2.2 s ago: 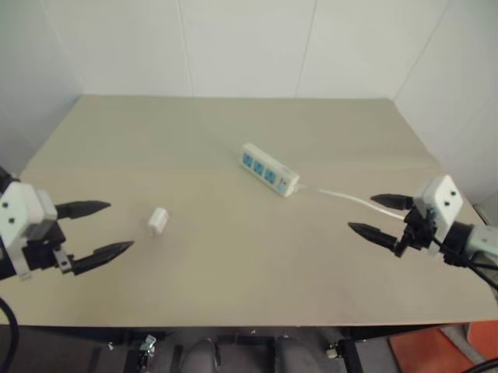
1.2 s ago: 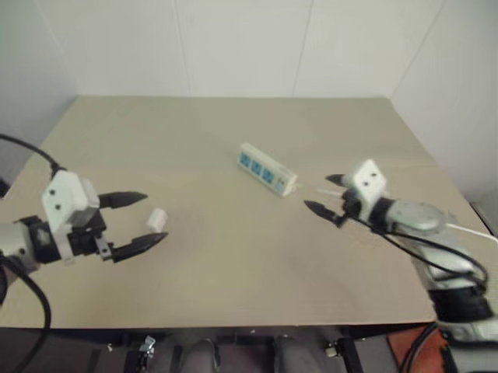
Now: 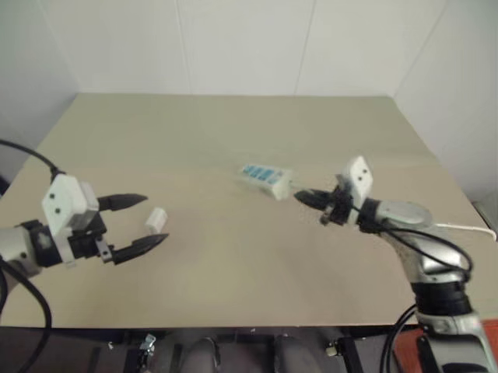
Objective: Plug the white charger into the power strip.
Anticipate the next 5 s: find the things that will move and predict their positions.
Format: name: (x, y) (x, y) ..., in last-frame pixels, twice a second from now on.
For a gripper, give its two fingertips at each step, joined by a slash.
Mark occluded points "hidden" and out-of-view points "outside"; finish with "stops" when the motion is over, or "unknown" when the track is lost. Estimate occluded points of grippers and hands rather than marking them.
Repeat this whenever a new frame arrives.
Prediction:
white power strip with blue sockets: (265, 180) (252, 213) (256, 218) (254, 218) (251, 220) (245, 221) (237, 220) (237, 245) (238, 251) stops
left gripper: (148, 197)/(169, 234) (152, 198)/(171, 234) (154, 197)/(173, 233) (154, 195)/(174, 232) (155, 194)/(175, 231) (156, 194)/(176, 231) (156, 191)/(175, 230) (159, 191)/(176, 230) (161, 148)/(171, 159) (146, 173)/(167, 179) (129, 209)/(163, 218)
right gripper: (298, 192)/(293, 196) (298, 227)/(289, 239) (300, 220)/(282, 241) (281, 217)/(260, 236) (275, 219)/(252, 237) (269, 219)/(248, 238) (263, 213)/(248, 236) (262, 228)/(256, 258) (260, 232)/(256, 263) stops

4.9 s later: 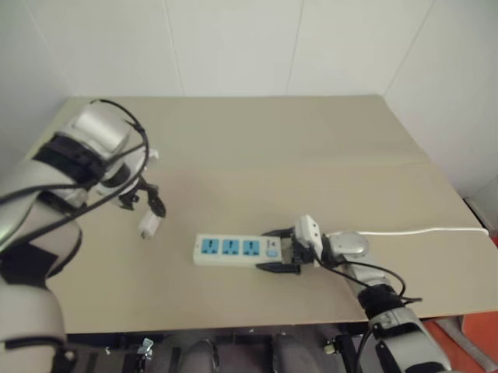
white charger: (156, 221) (156, 221) (156, 221) (174, 204) (204, 175) (235, 145) (247, 206) (251, 236) (255, 240) (256, 245) (257, 246)
left gripper: (129, 208)/(163, 218) (130, 211)/(166, 220) (132, 214)/(170, 222) (161, 194)/(187, 202) (201, 159)/(218, 170) (242, 124)/(249, 138) (259, 191)/(260, 208) (264, 224)/(262, 240) (267, 229)/(266, 243) (268, 235)/(267, 248) (268, 235)/(268, 249)

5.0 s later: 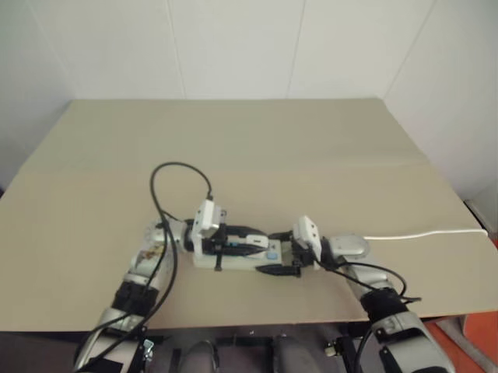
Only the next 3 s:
left gripper: (268, 235)/(268, 249) (265, 236)/(265, 250) (264, 238)/(263, 253) (260, 239)/(260, 253) (246, 223)/(243, 251) (204, 213)/(204, 249) (152, 214)/(160, 249)
right gripper: (261, 237)/(255, 268) (262, 237)/(255, 268) (262, 237)/(254, 268) (261, 238)/(253, 269) (259, 239)/(253, 270) (285, 234)/(279, 266) (328, 229)/(321, 262)

